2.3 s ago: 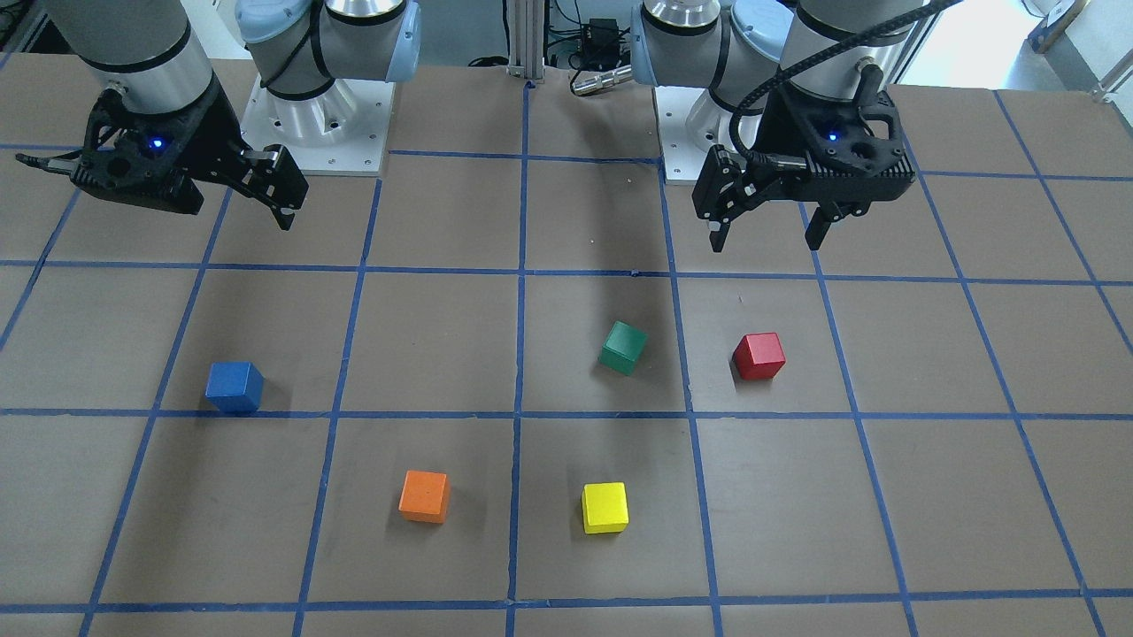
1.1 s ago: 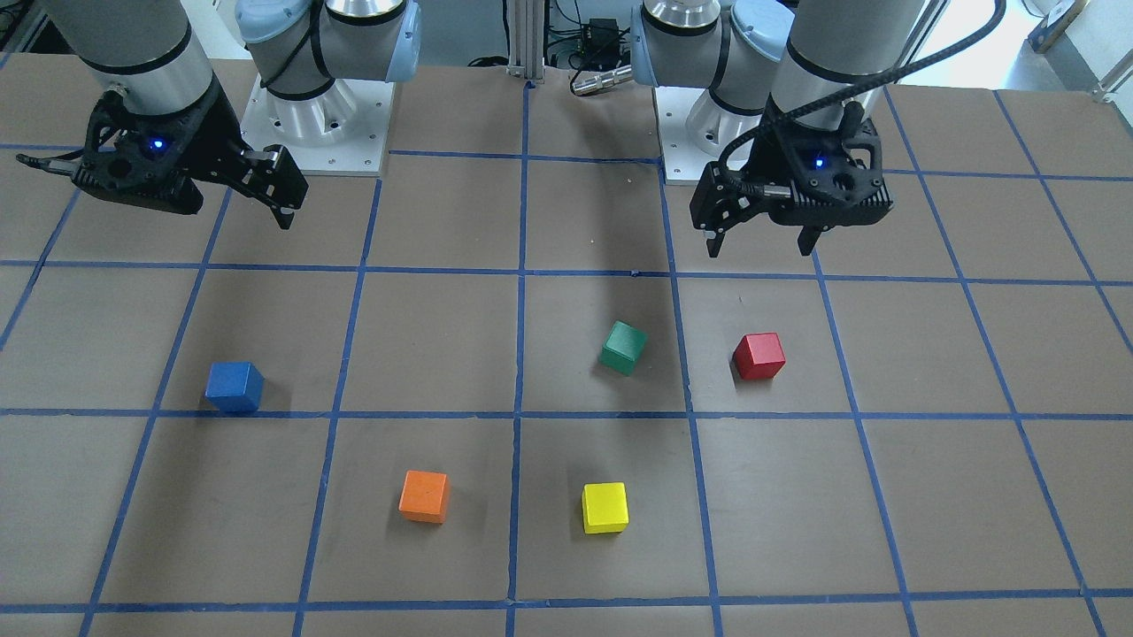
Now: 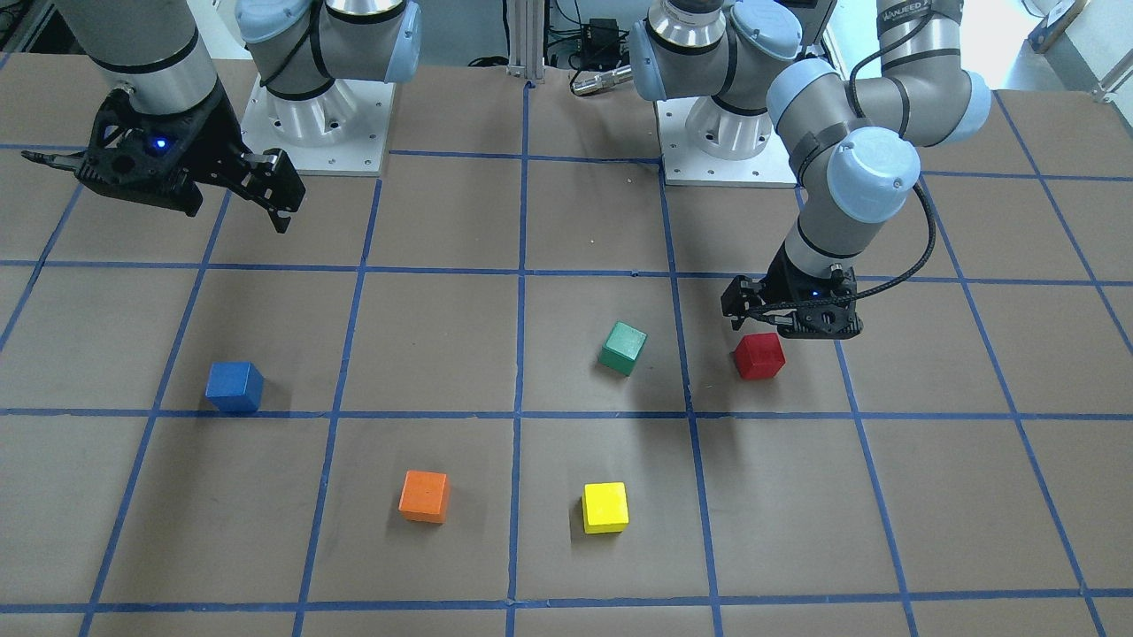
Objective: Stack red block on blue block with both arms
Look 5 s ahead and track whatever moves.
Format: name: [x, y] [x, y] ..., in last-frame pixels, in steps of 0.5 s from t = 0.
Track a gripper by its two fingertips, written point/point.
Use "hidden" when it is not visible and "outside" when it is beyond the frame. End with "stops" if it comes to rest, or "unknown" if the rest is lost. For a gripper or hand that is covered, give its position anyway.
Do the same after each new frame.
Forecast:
red block: [759, 356] [759, 356] [759, 359] [744, 366] [637, 385] [562, 401] [532, 412] [506, 421] stops
robot's left gripper: [797, 326]/[736, 325] [791, 337]/[733, 337] [776, 351]/[738, 351] [767, 359]/[732, 358] [680, 375]/[640, 373] [556, 394]/[515, 391] [540, 405]/[501, 403] [530, 411]/[491, 408] [562, 412]/[490, 402] [696, 345]/[609, 336] [794, 272]/[703, 267]
robot's right gripper: [283, 228]/[200, 212] [273, 227]/[188, 211] [272, 227]/[187, 211] [273, 228]/[188, 213] [274, 228]/[189, 213] [274, 229]/[189, 214] [275, 233]/[191, 217] [274, 233]/[190, 218] [276, 233]/[193, 218] [292, 254]/[211, 240] [354, 321]/[274, 314]

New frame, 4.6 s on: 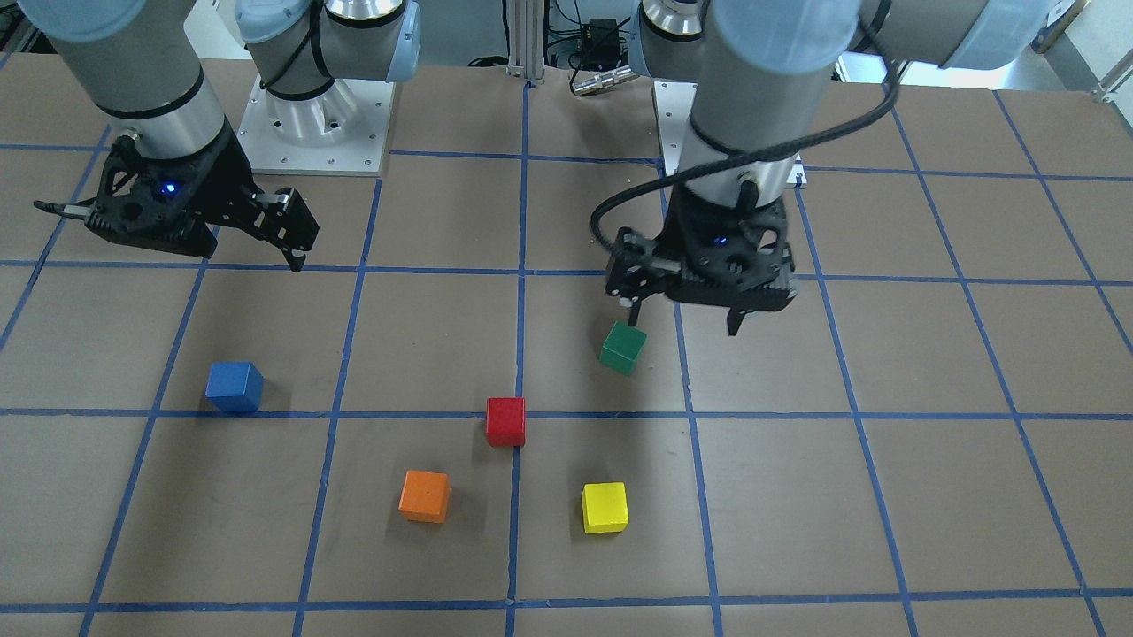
red block: [506, 421] [506, 421] [506, 421] [506, 421] [506, 421] [508, 424] [509, 427] [459, 414] [388, 395] [267, 369] [212, 363]
robot's left gripper: [721, 330]/[632, 322] [795, 270]/[704, 266] [793, 274]/[703, 270] [793, 273]/[704, 269] stops
robot's right gripper: [299, 264]/[217, 252] [367, 330]/[287, 324] [457, 394]/[385, 391] [504, 407]/[436, 407] [529, 402]/[464, 403] [538, 401]/[475, 401] [532, 413]/[489, 413] [528, 422]/[489, 422] [419, 389]/[376, 383] [282, 355]/[236, 350] [223, 346]/[177, 346]

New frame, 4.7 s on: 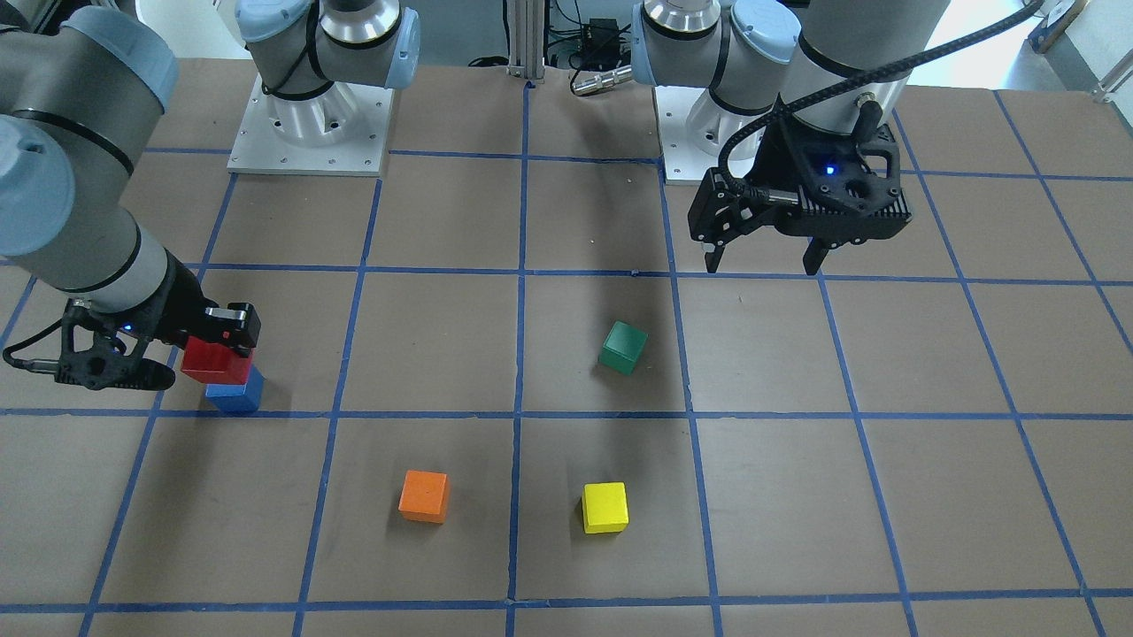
red block: [216, 357] [210, 367] [204, 377] [202, 381] [207, 378] [211, 376] stops
robot's left gripper: [801, 270]/[713, 268] [802, 269]/[713, 267] [803, 269]/[714, 267] [798, 268]/[709, 265] [796, 263]/[708, 260] [796, 263]/[708, 260] [796, 263]/[708, 260] [795, 262]/[707, 259] [792, 264]/[704, 261] [791, 261]/[704, 258] [788, 252]/[703, 248]
robot's right gripper: [248, 350]/[202, 347] [218, 350]/[172, 352] [224, 368]/[179, 372] [230, 372]/[187, 376] [236, 368]/[193, 373] [236, 366]/[193, 370] [238, 365]/[196, 368] [239, 363]/[198, 366] [239, 361]/[197, 365] [247, 359]/[183, 365] [237, 351]/[164, 356]

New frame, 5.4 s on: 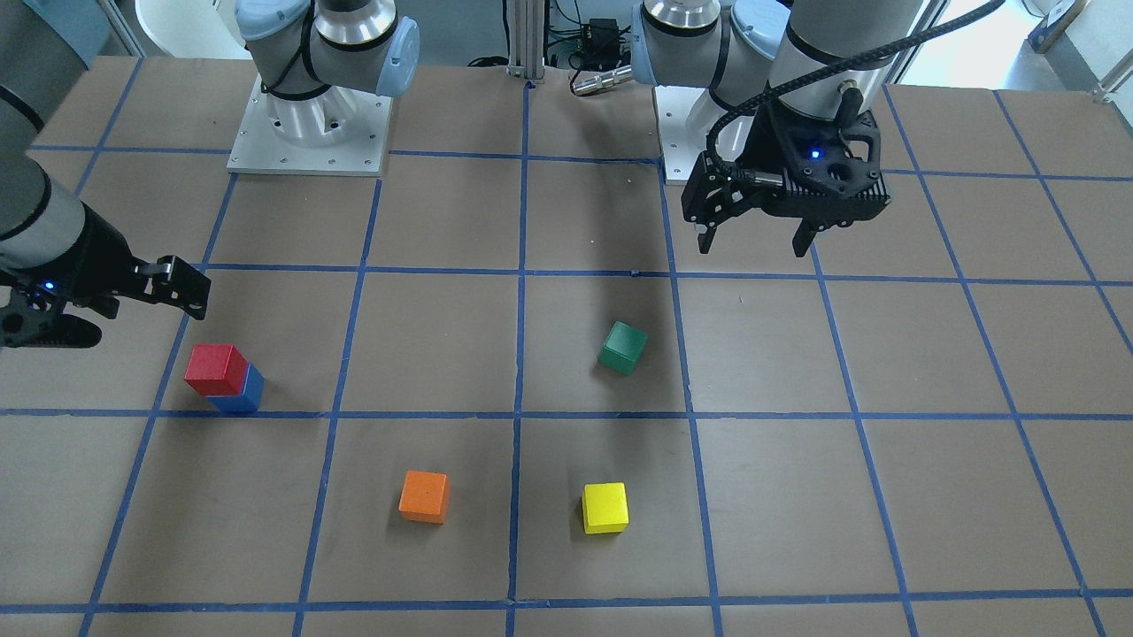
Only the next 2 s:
robot's right gripper: [203, 314]/[122, 312] [233, 250]/[143, 238] [292, 230]/[202, 219] [299, 229]/[211, 218] [300, 232]/[212, 221]

